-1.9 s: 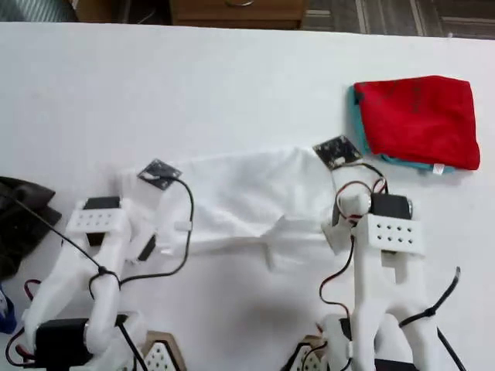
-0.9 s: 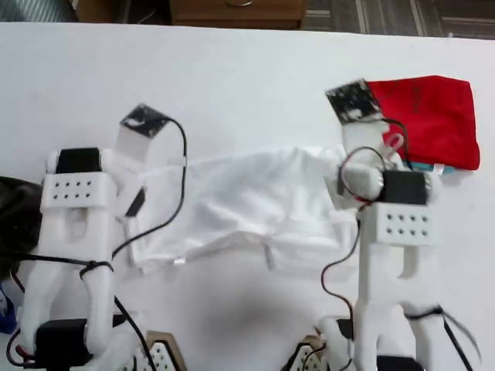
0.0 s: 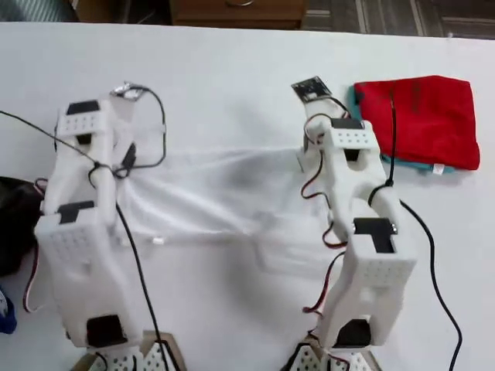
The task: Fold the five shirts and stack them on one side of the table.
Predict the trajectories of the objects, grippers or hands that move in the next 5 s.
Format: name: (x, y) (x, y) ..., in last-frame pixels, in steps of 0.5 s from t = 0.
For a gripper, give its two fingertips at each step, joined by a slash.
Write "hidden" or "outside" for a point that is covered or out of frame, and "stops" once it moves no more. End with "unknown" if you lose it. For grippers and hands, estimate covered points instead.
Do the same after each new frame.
left gripper: (123, 175)/(118, 173) (113, 156)/(107, 154) (109, 168)/(102, 166) (127, 220)/(121, 218) (134, 235)/(128, 233) stops
right gripper: (305, 173)/(312, 171) (310, 163)/(320, 160) (307, 179)/(319, 175) (305, 207)/(317, 203) (288, 231)/(300, 227) (291, 240)/(302, 235) (282, 231)/(293, 226) (275, 242)/(288, 238) (270, 258)/(285, 255) (265, 274)/(282, 272) (270, 276)/(289, 280)

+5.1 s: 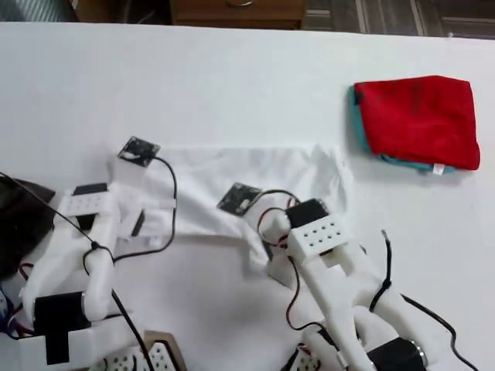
white shirt: (234, 199) (234, 199) (234, 199) (233, 196) (232, 191) stops
right gripper: (271, 276)/(291, 281) (270, 278)/(288, 284) (274, 270)/(283, 272) (282, 237)/(289, 239) (284, 201)/(291, 203) (293, 162)/(300, 162) (300, 155)/(309, 157) (302, 181)/(313, 184) (320, 192)/(329, 192) (338, 192)/(346, 194) (299, 183)/(307, 185)

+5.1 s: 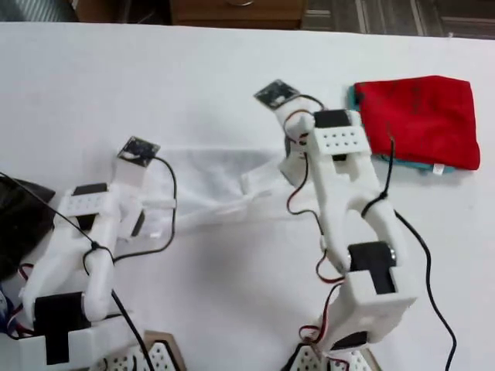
right gripper: (291, 181)/(299, 183) (286, 184)/(295, 186) (282, 187)/(292, 189) (278, 186)/(288, 188) (275, 179)/(285, 181) (272, 172)/(282, 174) (283, 188)/(293, 189) (292, 187)/(302, 188) (302, 187)/(310, 188) (306, 203)/(315, 203) (325, 209)/(334, 208)

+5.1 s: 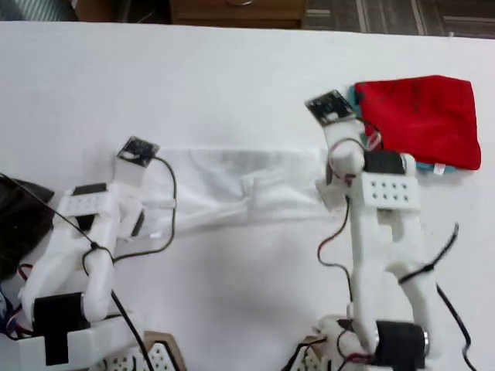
white shirt: (231, 189) (231, 189) (231, 189) (231, 189) (231, 189) (231, 189) (231, 189) (231, 189) (231, 189) (231, 189) (218, 190)
left gripper: (135, 236)/(128, 233) (135, 236)/(128, 233) (138, 233)/(131, 230) (150, 216)/(139, 214) (144, 184)/(117, 188) (144, 181)/(113, 186) (142, 190)/(113, 193) (142, 191)/(113, 193) (154, 190)/(114, 196) (153, 194)/(114, 199) (132, 197)/(119, 198)
right gripper: (329, 209)/(338, 208) (346, 256)/(353, 257) (343, 260)/(350, 262) stops

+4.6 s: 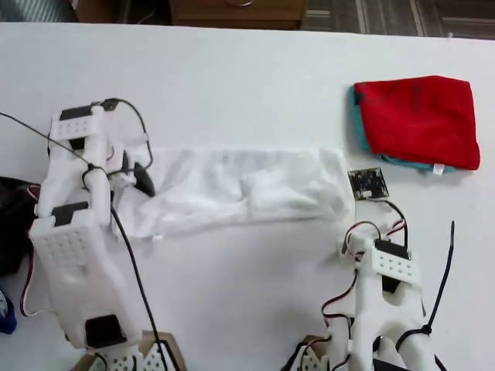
white shirt: (231, 189) (214, 190) (216, 189) (223, 188) (238, 189) (253, 190) (253, 194) stops
left gripper: (152, 196)/(114, 200) (127, 198)/(120, 197) (154, 172)/(147, 171) (188, 160)/(182, 159) (234, 169)/(228, 166) (280, 177)/(274, 172) (262, 166)/(255, 162) (244, 155)/(237, 152) (261, 177)/(254, 173) (281, 202)/(275, 198) (268, 170)/(261, 166)
right gripper: (343, 260)/(350, 262) (343, 260)/(350, 262) (343, 260)/(350, 262) (343, 260)/(350, 262) (343, 260)/(350, 262) (343, 260)/(350, 262) (343, 260)/(350, 262) (343, 260)/(350, 262) (344, 260)/(351, 262) (345, 260)/(353, 261) (360, 258)/(367, 260)

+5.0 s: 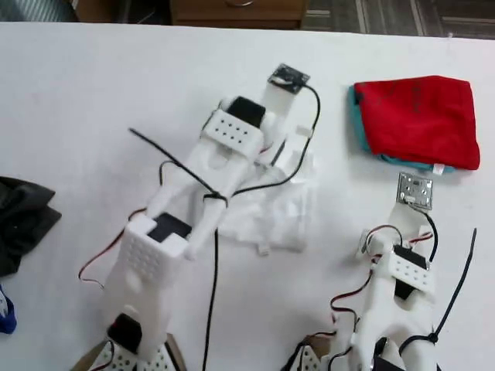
left gripper: (268, 170)/(261, 166) (269, 198)/(263, 193) (280, 214)/(273, 209) (274, 208)/(268, 203) (279, 212)/(273, 208) (285, 217)/(279, 212) (291, 221)/(285, 216) (244, 170)/(237, 167) (226, 158)/(219, 156) (198, 148)/(191, 146) (158, 181)/(150, 180)
right gripper: (360, 258)/(367, 260) (360, 258)/(367, 260) (360, 258)/(367, 260) (360, 258)/(367, 260) (360, 258)/(367, 260) (360, 258)/(367, 260) (360, 258)/(367, 260) (360, 258)/(367, 260) (356, 249)/(364, 251) (338, 203)/(348, 203) (314, 158)/(325, 156)

